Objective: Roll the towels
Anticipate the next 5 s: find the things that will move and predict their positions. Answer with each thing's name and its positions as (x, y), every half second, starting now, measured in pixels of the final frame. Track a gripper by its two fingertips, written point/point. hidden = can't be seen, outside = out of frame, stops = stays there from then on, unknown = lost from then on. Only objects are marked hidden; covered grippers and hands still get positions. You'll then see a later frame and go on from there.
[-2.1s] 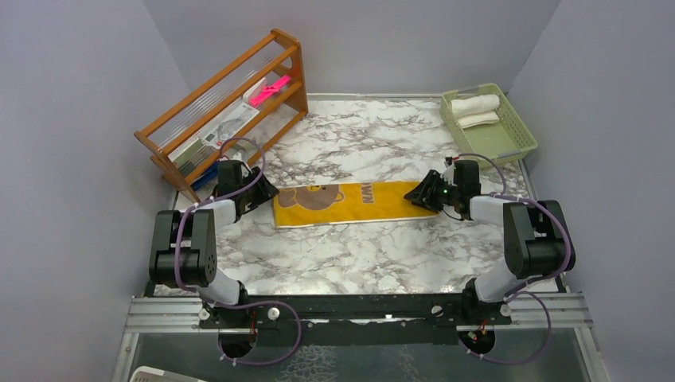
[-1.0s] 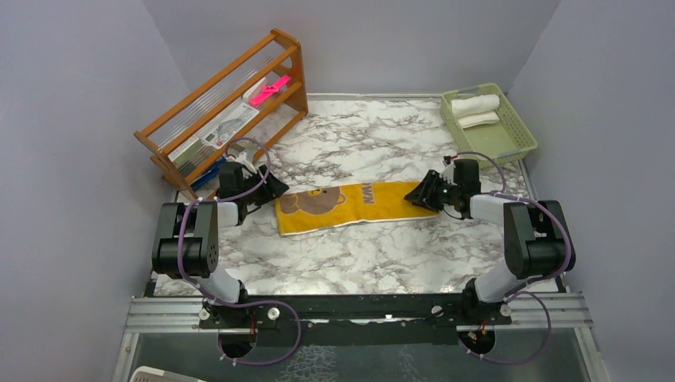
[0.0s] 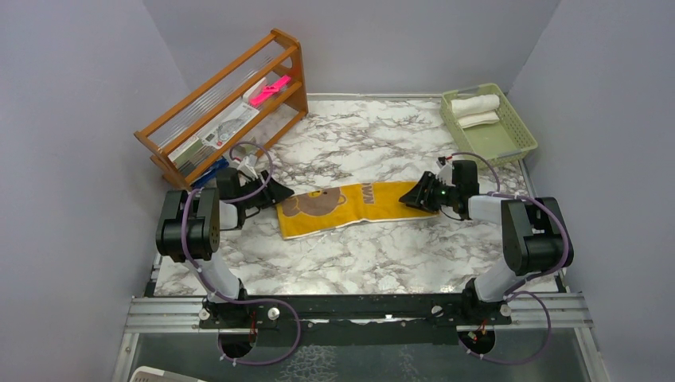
yellow bear-print towel: (354, 207) (355, 206) (359, 204) (371, 201) (371, 201) (371, 201) (372, 201) (372, 201) (372, 201) (369, 203) (354, 204)
robot's left gripper: (285, 195)/(293, 192) (275, 200)/(280, 196) (275, 200)/(280, 195) (281, 195)/(286, 191) (287, 202)/(293, 197) (293, 214)/(299, 210) (301, 221)/(309, 216) (306, 226)/(313, 220) (310, 238)/(316, 231) (312, 236)/(316, 231) (297, 230)/(297, 230)
robot's right gripper: (401, 199)/(407, 203) (400, 199)/(407, 203) (413, 187)/(420, 193) (427, 179)/(433, 186) (426, 177)/(432, 185) (423, 178)/(428, 186) (422, 179)/(427, 186) stops

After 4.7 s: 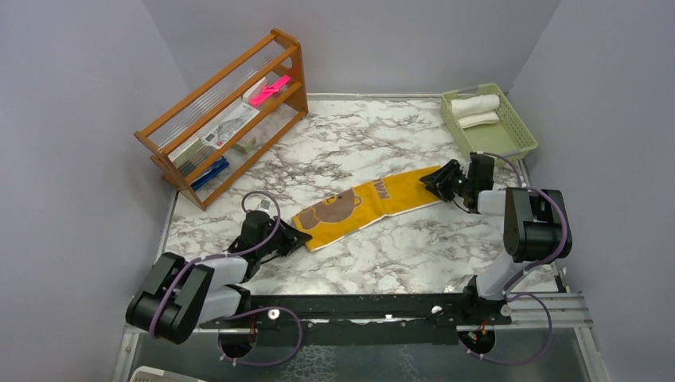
yellow bear-print towel: (368, 205) (345, 204) (350, 199) (365, 196) (370, 197) (375, 197) stops
robot's left gripper: (309, 237)/(309, 236) (278, 219)/(278, 219) (273, 190)/(273, 190) (336, 179)/(336, 179) (378, 181)/(378, 181) (387, 198)/(388, 198) (388, 176)/(404, 177) (357, 189)/(371, 190) (358, 191)/(370, 192) (353, 200)/(364, 201) (352, 200)/(363, 201)
robot's right gripper: (421, 179)/(427, 186) (397, 188)/(407, 197) (402, 158)/(418, 164) (410, 165)/(432, 172) (424, 155)/(448, 163) (425, 155)/(450, 164) (422, 162)/(448, 171) (409, 181)/(429, 188) (405, 189)/(417, 192) (406, 180)/(423, 184) (399, 183)/(413, 185)

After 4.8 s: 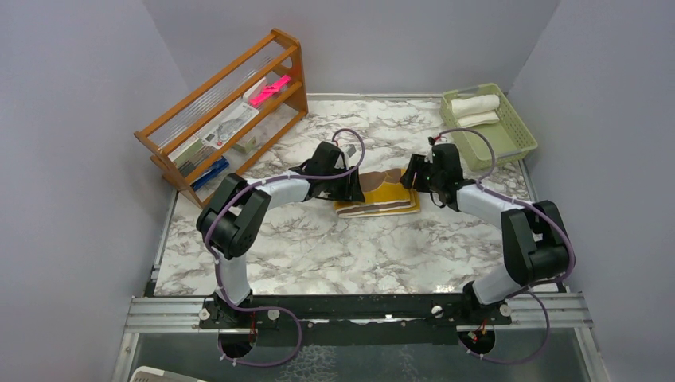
robot's left gripper: (353, 199)/(364, 200) (352, 200)/(362, 201) (351, 201)/(361, 201) (350, 201)/(360, 201) (349, 201)/(359, 201) (336, 180)/(348, 180) (332, 175)/(344, 175) (333, 177)/(345, 177) (356, 182)/(356, 182) (353, 183)/(353, 183) (340, 199)/(340, 199)
robot's right gripper: (402, 179)/(416, 181) (400, 185)/(414, 187) (403, 186)/(411, 186) (402, 187)/(411, 189) (407, 187)/(409, 188) (409, 171)/(410, 171) (413, 183)/(414, 184) (409, 189)/(418, 191) (386, 175)/(388, 175) (388, 184)/(389, 184) (379, 172)/(380, 173)

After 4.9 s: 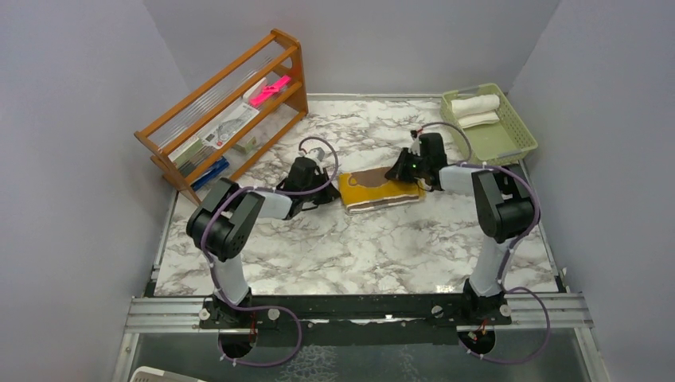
yellow bear-print towel: (381, 189) (357, 189) (332, 190) stops
robot's left gripper: (340, 195)/(340, 195) (321, 216)/(321, 216) (314, 201)/(314, 201) (328, 213)/(328, 213) (328, 213)/(328, 213) (330, 208)/(330, 208) (328, 213)/(328, 213) (318, 214)/(318, 214) (310, 185)/(312, 185) (291, 188)/(295, 187) (288, 189)/(292, 188)
robot's right gripper: (385, 176)/(386, 176) (330, 171)/(331, 171) (327, 169)/(328, 168) (345, 209)/(345, 209) (344, 206)/(345, 206) (340, 203)/(340, 202) (342, 214)/(342, 214) (360, 206)/(360, 206) (334, 216)/(347, 188) (339, 239)/(339, 210) (334, 229)/(333, 209)

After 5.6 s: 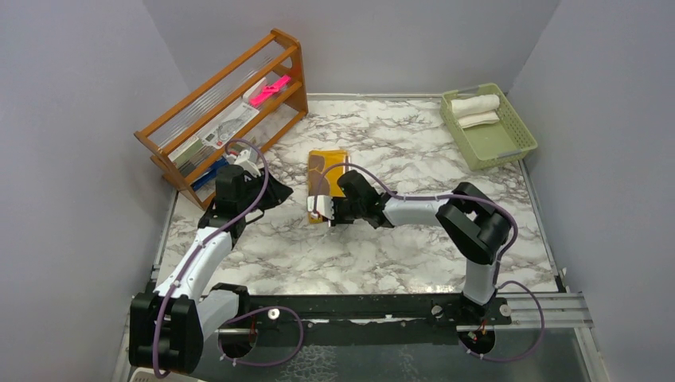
yellow bear-print towel: (328, 187) (331, 205) (330, 207) (330, 206) (331, 203) (331, 200) (332, 197) (332, 195) (331, 192) (326, 188) (329, 197)
robot's left gripper: (288, 190)/(291, 189) (289, 191)/(293, 190) (307, 210)/(307, 210) (325, 230)/(325, 230) (326, 223)/(326, 223) (326, 223)/(326, 223) (326, 220)/(326, 220) (326, 218)/(326, 218) (325, 217)/(325, 217) (321, 213)/(321, 213) (314, 199)/(314, 199)
robot's right gripper: (329, 217)/(329, 214) (330, 237)/(330, 235) (325, 230)/(325, 229) (331, 230)/(331, 230) (325, 227)/(331, 224) (341, 197)/(358, 181) (337, 226)/(348, 194) (338, 238)/(335, 217) (333, 224)/(331, 212) (332, 219)/(332, 217) (331, 231)/(331, 229)

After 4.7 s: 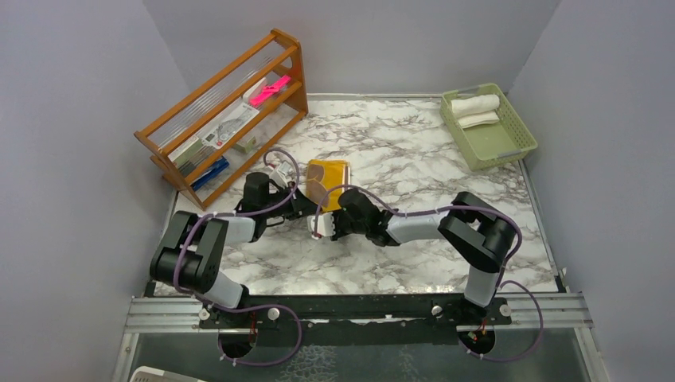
yellow bear-print towel: (327, 187) (330, 205) (334, 218) (337, 220) (339, 219) (339, 218) (339, 216) (338, 216) (337, 217) (334, 220) (330, 228)
robot's left gripper: (321, 207)/(321, 207) (307, 194)/(308, 194) (308, 205)/(308, 205) (325, 214)/(325, 214) (327, 223)/(327, 223) (335, 223)/(335, 223) (336, 223)/(336, 223) (337, 223)/(337, 222) (336, 222)/(336, 222) (327, 223)/(327, 223) (322, 220)/(322, 220)
robot's right gripper: (330, 220)/(330, 217) (331, 238)/(331, 236) (332, 243)/(332, 243) (342, 236)/(342, 237) (342, 234)/(342, 236) (335, 219)/(341, 224) (356, 208)/(368, 191) (338, 249)/(339, 225) (340, 243)/(340, 230) (332, 247)/(332, 243) (325, 254)/(325, 251)

